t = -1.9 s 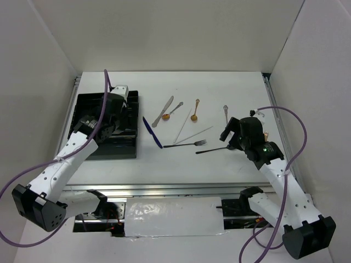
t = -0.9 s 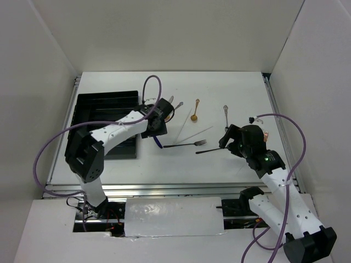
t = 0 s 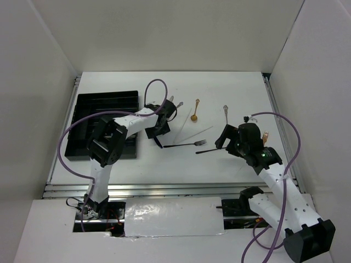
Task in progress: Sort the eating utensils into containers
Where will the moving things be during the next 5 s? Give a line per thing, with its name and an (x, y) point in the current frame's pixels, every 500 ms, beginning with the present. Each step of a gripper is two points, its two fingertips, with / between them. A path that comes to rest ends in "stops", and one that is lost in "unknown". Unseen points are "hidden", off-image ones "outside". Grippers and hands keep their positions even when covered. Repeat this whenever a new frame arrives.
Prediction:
blue knife: (152, 132) (153, 132) (153, 132) (150, 131) (151, 124) (141, 116) hidden hidden hidden hidden hidden
robot's left gripper: (152, 137)/(162, 134) (153, 135)/(159, 133) (153, 135)/(156, 134) (150, 136)/(153, 135) (152, 129)/(155, 128) (149, 117)/(151, 115) (122, 118)/(123, 115) (117, 122)/(117, 120) (119, 121)/(119, 118) (118, 117)/(118, 114) (119, 122)/(119, 119)
robot's right gripper: (216, 142)/(233, 149) (216, 142)/(233, 149) (216, 142)/(232, 149) (216, 142)/(232, 149) (215, 142)/(232, 148) (215, 142)/(232, 148) (214, 145)/(231, 151) (213, 148)/(229, 153) (212, 149)/(228, 154) stops

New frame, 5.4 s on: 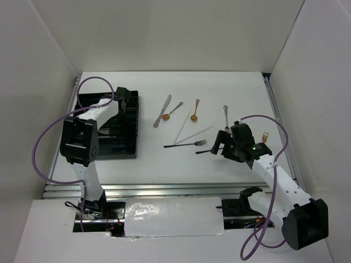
robot's left gripper: (119, 124)/(119, 120) (117, 120)/(119, 111) (145, 90)/(157, 86) (155, 108)/(166, 108) (153, 112)/(163, 111) (154, 114)/(162, 115) (151, 117)/(163, 118) (152, 118)/(161, 119) (157, 118)/(158, 118) (156, 100)/(156, 100) (153, 116)/(162, 116)

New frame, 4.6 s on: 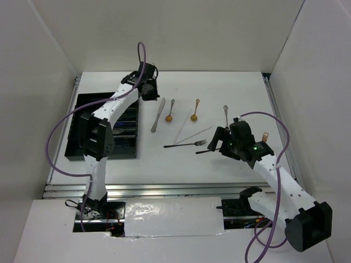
silver knife: (158, 115) (158, 115) (158, 115) (157, 114) (153, 104) (141, 107) (127, 113) (117, 120) stops
robot's left gripper: (156, 99)/(156, 99) (153, 117)/(163, 117) (153, 117)/(160, 118) (157, 117)/(158, 117) (154, 103)/(155, 103) (130, 108)/(131, 107) (116, 117)/(116, 115) (115, 120)/(115, 119) stops

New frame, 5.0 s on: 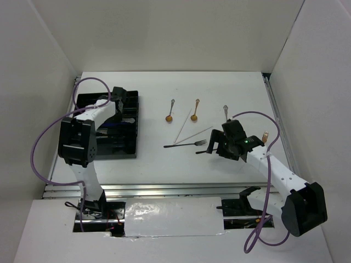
gold spoon with silver handle: (171, 111) (171, 111) (171, 111) (171, 111) (170, 111) (169, 111) (170, 111) (172, 105) (138, 93) (121, 98) (117, 98)
robot's left gripper: (115, 121)/(115, 118) (115, 122)/(116, 116) (135, 98)/(143, 93) (157, 117)/(167, 114) (159, 122)/(167, 115) (163, 125)/(170, 118) (167, 122)/(171, 118) (169, 115)/(169, 115) (131, 97)/(131, 97) (110, 102)/(110, 102) (101, 101)/(101, 101)

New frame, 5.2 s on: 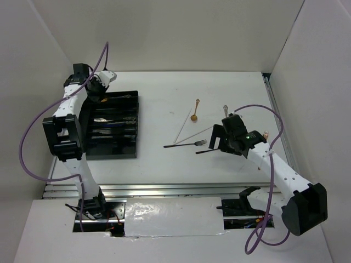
robot's left gripper: (103, 98)/(103, 98) (100, 97)/(100, 97) (99, 98)/(99, 98) (102, 93)/(102, 93) (96, 84)/(107, 94) (127, 65)/(145, 68) (172, 108)/(188, 107) (182, 119)/(192, 115) (189, 123)/(196, 118) (192, 120)/(194, 118) (191, 120)/(191, 120)

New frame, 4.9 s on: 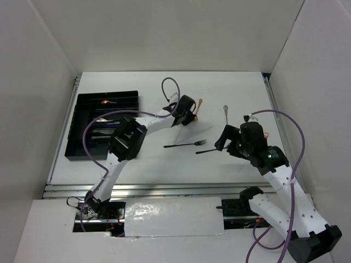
all-gold spoon: (197, 110) (178, 83) (128, 84) (113, 92) (114, 96) (116, 100) stops
robot's left gripper: (193, 119)/(193, 119) (165, 89)/(165, 89) (107, 88)/(107, 88) (98, 90)/(98, 90) (100, 91)/(101, 93) (93, 84)/(105, 93) (105, 70)/(121, 73) (150, 113)/(166, 117) (144, 120)/(161, 123) (138, 119)/(156, 121) (143, 118)/(160, 121)
robot's right gripper: (216, 144)/(233, 150) (218, 142)/(236, 149) (217, 144)/(235, 150) (218, 139)/(236, 145) (218, 140)/(236, 146) (219, 139)/(238, 145) (221, 133)/(239, 141) (214, 136)/(227, 142) (204, 138)/(219, 145) (230, 128)/(241, 138) (227, 132)/(233, 138)

